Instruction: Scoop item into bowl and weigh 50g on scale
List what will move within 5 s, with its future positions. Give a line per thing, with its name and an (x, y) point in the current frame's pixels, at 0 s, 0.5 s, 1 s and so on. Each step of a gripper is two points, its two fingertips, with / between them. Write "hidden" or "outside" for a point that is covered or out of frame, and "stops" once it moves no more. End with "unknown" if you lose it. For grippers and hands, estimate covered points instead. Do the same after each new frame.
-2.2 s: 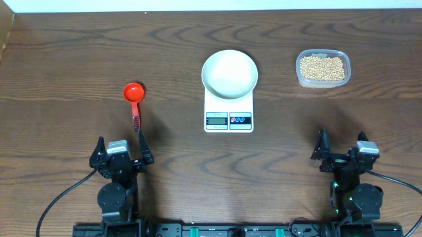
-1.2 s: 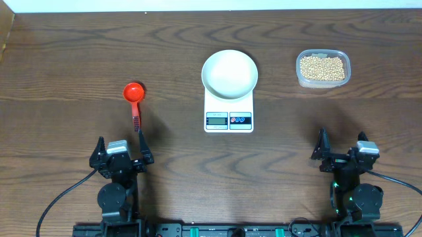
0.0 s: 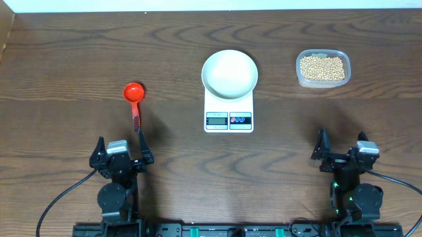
robot's left gripper: (103, 138)/(139, 133) (103, 138)/(139, 133) (105, 137)/(140, 133) (108, 139)/(143, 135) (118, 123)/(154, 125) (162, 119)/(193, 131) (213, 134)/(231, 147) (231, 127)/(232, 127) (233, 118)/(234, 118) (232, 114)/(232, 114) (231, 114)/(232, 114)

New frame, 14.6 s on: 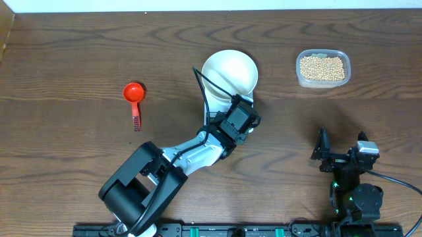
robot's left gripper: (232, 121)/(233, 121) (231, 121)/(232, 121) (223, 129)/(224, 129) (211, 109)/(212, 109) (138, 88)/(139, 88) (141, 68)/(142, 68) (152, 70)/(153, 70) (187, 79)/(188, 79) (215, 108)/(216, 108) (233, 126)/(234, 126) (236, 122)/(237, 122)

